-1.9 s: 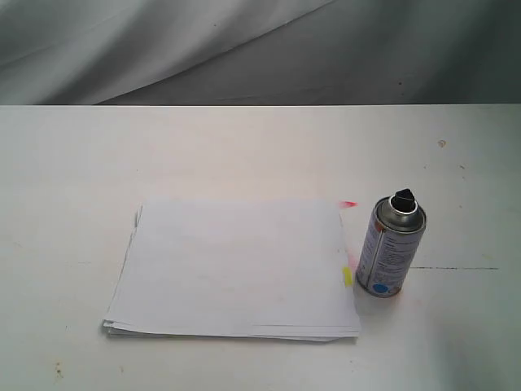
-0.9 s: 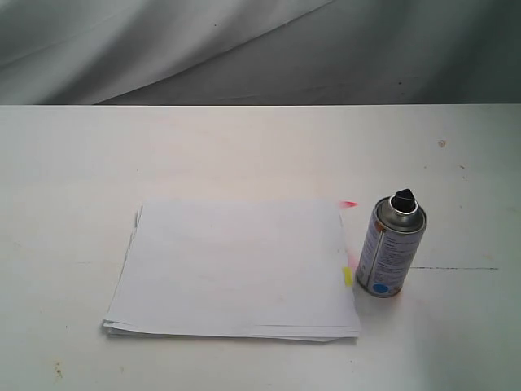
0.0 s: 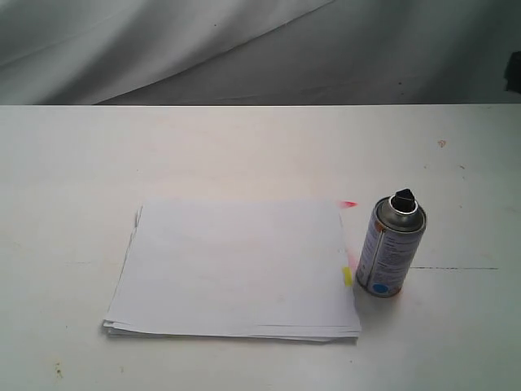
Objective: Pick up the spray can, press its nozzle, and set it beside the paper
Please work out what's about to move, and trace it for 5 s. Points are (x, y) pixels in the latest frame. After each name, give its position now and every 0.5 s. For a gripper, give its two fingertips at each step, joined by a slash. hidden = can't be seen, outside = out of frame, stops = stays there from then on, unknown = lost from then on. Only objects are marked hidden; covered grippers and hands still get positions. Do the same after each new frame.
right gripper: outside (424, 189)/(434, 184) (434, 262)/(443, 257) (445, 284)/(454, 279) (453, 272)/(465, 267) (423, 281)/(449, 274) (393, 274)/(463, 260) (370, 258)/(452, 244) (352, 244)/(436, 232) (347, 236)/(422, 226) (362, 236)/(422, 227)

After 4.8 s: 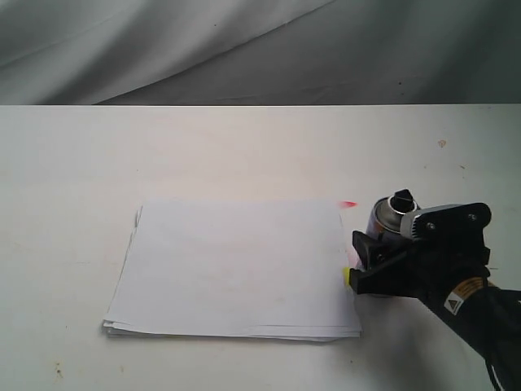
spray can with black nozzle: (389, 246) (406, 247) (419, 248) hidden hidden hidden (288, 195) (282, 188) stops
right gripper: (356, 236)/(415, 226) (372, 235)/(431, 227) (379, 229)/(434, 218) (352, 202)/(388, 171) (324, 174)/(342, 125) (297, 182)/(305, 127) (269, 213)/(274, 161) (260, 210)/(263, 156) stops

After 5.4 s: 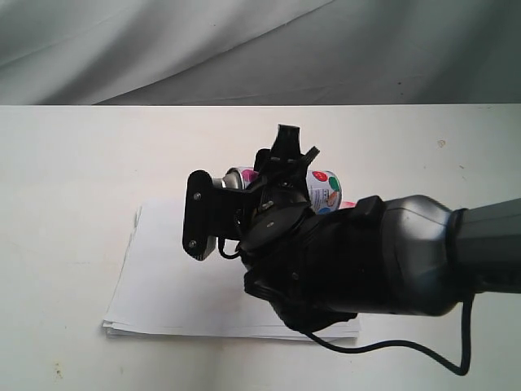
spray can with black nozzle: (282, 188) (281, 189) (280, 190) (282, 192) (284, 193) (285, 193) (287, 193) (291, 193) (295, 194) (298, 202) (299, 205)
left gripper: outside outside (85, 113)/(85, 121) (120, 133)/(120, 142) (177, 167)/(177, 176) (195, 180)/(195, 188) (209, 185)/(209, 193) (214, 183)/(214, 191) (218, 182)/(218, 191) (224, 187)/(224, 195) (234, 192)/(233, 201)
right gripper: (260, 210)/(264, 156) (260, 211)/(263, 156) (259, 212)/(262, 157) (260, 213)/(264, 158) (263, 214)/(268, 159) (263, 214)/(268, 159) (266, 214)/(270, 159) (269, 214)/(274, 159) (271, 215)/(276, 160) (274, 222)/(278, 167) (270, 224)/(273, 170)

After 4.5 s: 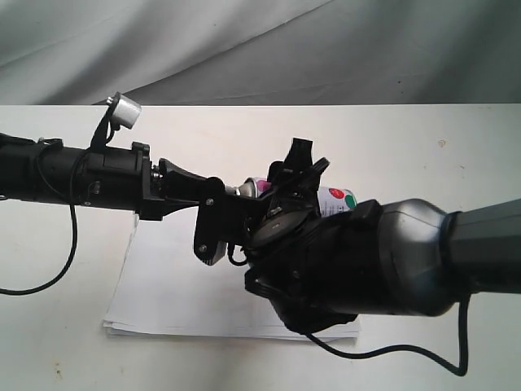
spray can with black nozzle: (298, 202) (299, 205) (299, 208) (285, 208) (296, 191) (335, 162) (414, 163) (412, 183) (379, 202) (378, 214) (383, 221)
left gripper: (224, 187)/(224, 195) (234, 192)/(233, 201) (244, 198)/(242, 207) (244, 203)/(242, 213) (227, 162)/(225, 171) (169, 89)/(169, 99) outside outside outside outside outside
right gripper: (274, 222)/(278, 167) (270, 224)/(273, 170) (266, 226)/(268, 172) (266, 226)/(270, 171) (266, 200)/(292, 143) (295, 152)/(342, 113) (376, 133)/(420, 101) (383, 147)/(419, 121) (350, 173)/(390, 156) (346, 188)/(390, 171) (351, 192)/(395, 175)

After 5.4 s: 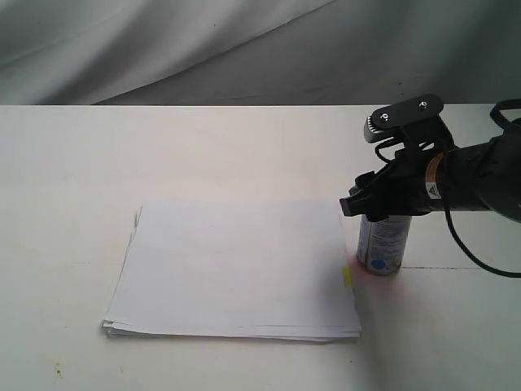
left gripper: outside outside outside outside (95, 167)/(102, 180) (106, 207)/(112, 219) (106, 207)/(112, 219) (106, 207)/(112, 219) (106, 207)/(112, 219) (105, 206)/(112, 218) outside
right gripper: (355, 195)/(399, 178) (351, 196)/(400, 175) (364, 175)/(404, 148) (388, 140)/(407, 112) outside outside outside outside outside outside outside

